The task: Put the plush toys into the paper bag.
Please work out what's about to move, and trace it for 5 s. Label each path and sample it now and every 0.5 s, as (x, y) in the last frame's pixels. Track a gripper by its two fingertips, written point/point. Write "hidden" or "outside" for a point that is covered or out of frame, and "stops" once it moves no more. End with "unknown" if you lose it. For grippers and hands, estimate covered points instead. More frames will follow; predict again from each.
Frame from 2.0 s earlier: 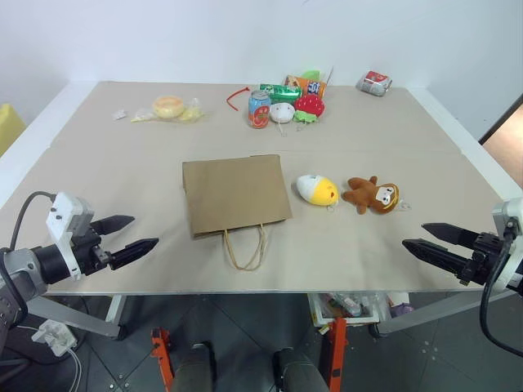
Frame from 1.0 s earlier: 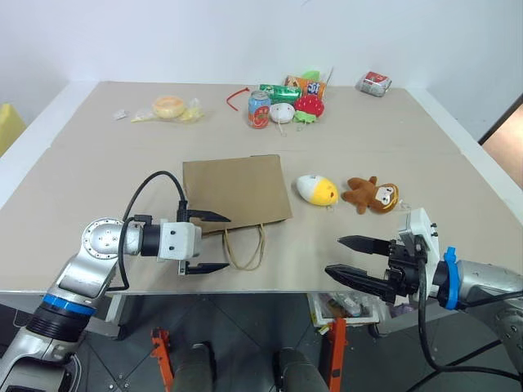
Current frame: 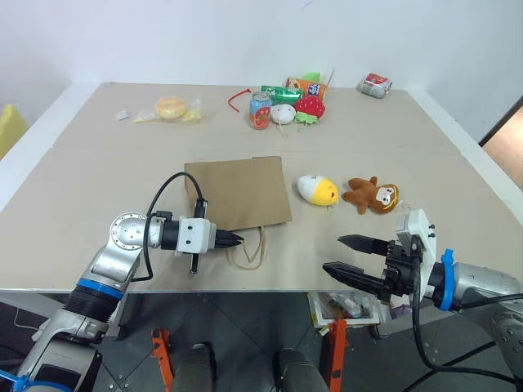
brown paper bag: (238, 195) (242, 190) (244, 189) (247, 187) (249, 185) (249, 181) (242, 184) (232, 191) (233, 192) (236, 186) (233, 191)
left gripper: (244, 238)/(242, 243) (249, 212)/(248, 216) (252, 199)/(252, 204) (255, 189)/(255, 194) (257, 177)/(257, 180) (252, 164)/(252, 167) (257, 159)/(257, 162) (262, 161)/(262, 164) (265, 159)/(265, 162) (276, 146)/(277, 150) (265, 171)/(266, 175)
right gripper: (337, 238)/(322, 265) (334, 225)/(322, 243) (303, 217)/(296, 227) (266, 204)/(262, 210) (249, 196)/(246, 201) (246, 193)/(243, 199) (241, 192)/(235, 201) (234, 192)/(225, 206) (227, 198)/(217, 212) (226, 197)/(216, 212) (239, 198)/(234, 205)

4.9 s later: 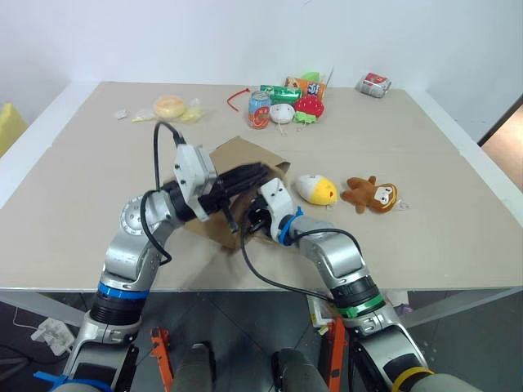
brown monkey plush toy: (372, 195) (372, 195) (370, 194) (376, 194) (372, 195) (336, 203) (301, 210) (266, 214) (246, 207) stops
left gripper: (266, 166)/(268, 171) (257, 190)/(258, 194) (257, 163)/(258, 167) (259, 167)/(260, 171) (258, 169)/(259, 172) (259, 169)/(260, 172) stops
right gripper: (228, 198)/(221, 207) (284, 194)/(282, 198) (374, 173)/(352, 180) (391, 179)/(375, 189) (383, 183)/(372, 194) (348, 190)/(337, 200) (313, 196)/(303, 206) (277, 198)/(268, 207) (252, 188)/(244, 198) (263, 184)/(253, 196) (318, 172)/(304, 185)

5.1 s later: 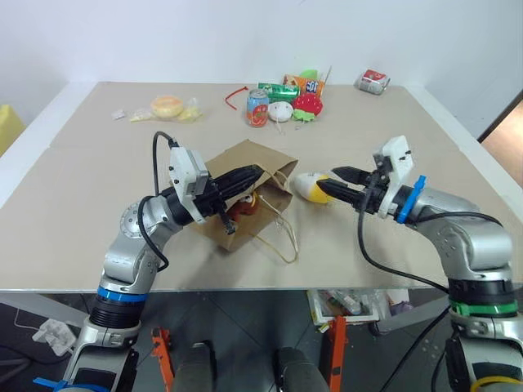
brown paper bag: (241, 192) (242, 192) (242, 192) (235, 194) (225, 196) (215, 198) (214, 199) (217, 199) (218, 198) (220, 198) (228, 194)
brown monkey plush toy: (241, 206) (243, 206) (243, 205) (239, 206) hidden hidden hidden (229, 204) (230, 204) (231, 203) (238, 199)
yellow and white plush toy: (315, 188) (317, 185) (323, 186) (325, 192) (276, 203) (227, 213) (222, 214) (226, 221) (226, 221) (229, 220) (237, 214)
left gripper: (262, 167)/(263, 171) (261, 167)/(262, 171) (261, 166)/(261, 170) (259, 167)/(260, 171) (255, 167)/(257, 172) (252, 168)/(253, 174) (248, 168)/(249, 174) (261, 167)/(261, 171) stops
right gripper: (331, 170)/(316, 182) (327, 175)/(309, 189) (331, 179)/(322, 186) (335, 185)/(324, 192) (284, 193)/(275, 202) (232, 202)/(226, 212) (229, 201)/(214, 222) (266, 200)/(251, 216) (297, 201)/(277, 216) (279, 211)/(267, 225) (290, 199)/(288, 203)

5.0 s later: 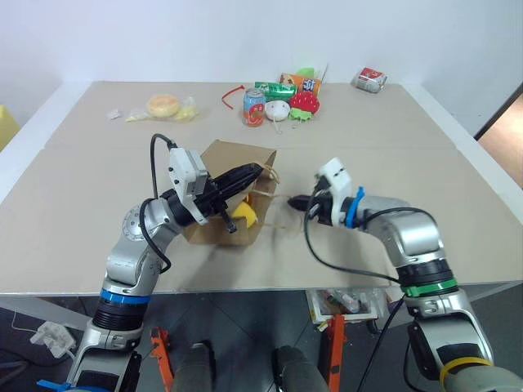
brown paper bag: (228, 194) (236, 184) (255, 170) (276, 157) (287, 150) (273, 158) (268, 165) (265, 172) (273, 186) (284, 180) (288, 182)
brown monkey plush toy: (238, 199) (250, 189) (268, 168) (286, 148) (295, 140) (283, 148) (279, 155) (276, 163) (287, 183) (297, 176) (301, 180)
yellow and white plush toy: (237, 214) (239, 200) (255, 185) (272, 168) (279, 160) (267, 165) (261, 170) (257, 176) (268, 190) (278, 188) (281, 190)
left gripper: (261, 166)/(262, 169) (232, 100)/(234, 103) (235, 109)/(237, 112) (248, 118)/(249, 121) (259, 105)/(260, 109) (253, 104)/(254, 107) (246, 107)/(247, 111) (240, 110)/(241, 114) (256, 127)/(257, 131) (243, 125)/(244, 127) (248, 122)/(249, 124)
right gripper: (290, 199)/(288, 203) (299, 172)/(296, 176) (309, 136)/(306, 140) (320, 101)/(318, 105) (319, 85)/(316, 88) (313, 94)/(310, 97) (307, 104)/(304, 107) (300, 113)/(297, 116) (302, 128)/(300, 131) (320, 106)/(317, 109) (317, 118)/(315, 121)

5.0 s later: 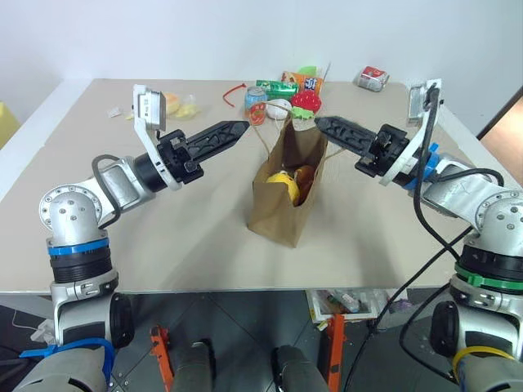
brown paper bag: (288, 182) (293, 185) (293, 185) (293, 185) (291, 185) (286, 183) (285, 181) (288, 178) (291, 175) (292, 174) (274, 184)
yellow and white plush toy: (281, 190) (287, 193) (287, 193) (287, 193) (284, 191) (278, 188) (275, 185) (277, 181) (277, 177) hidden hidden
left gripper: (248, 122)/(249, 124) (248, 117)/(251, 120) (240, 146)/(247, 164) (232, 176)/(243, 207) (234, 188)/(247, 224) (245, 186)/(263, 217) (254, 185)/(272, 216) (254, 184)/(273, 212) (257, 185)/(272, 207) (257, 188)/(261, 194) (232, 196)/(234, 199)
right gripper: (317, 118)/(315, 121) (328, 165)/(313, 180) (338, 181)/(328, 191) (348, 197)/(343, 202) (333, 206)/(331, 209) (294, 211)/(291, 215) (271, 205)/(269, 208) (274, 201)/(272, 205) (278, 201)/(276, 205) (285, 203)/(282, 206) (310, 220)/(308, 223)

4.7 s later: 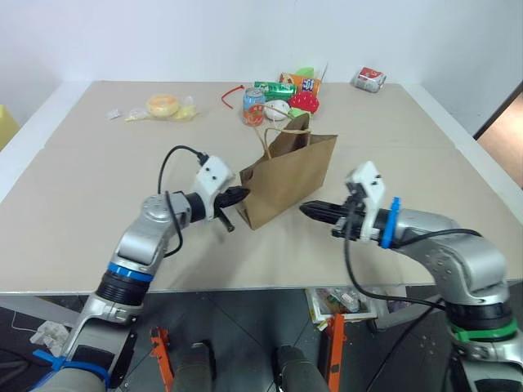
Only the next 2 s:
brown paper bag: (286, 173) (266, 192) (255, 203) stops
left gripper: (248, 189)/(250, 192) (222, 201)/(223, 204) (206, 197)/(208, 204) (205, 169)/(212, 187) (192, 158)/(202, 178)
right gripper: (302, 205)/(299, 208) (316, 230)/(314, 233) (329, 243)/(326, 246) (337, 238)/(335, 241) (360, 219)/(357, 222)

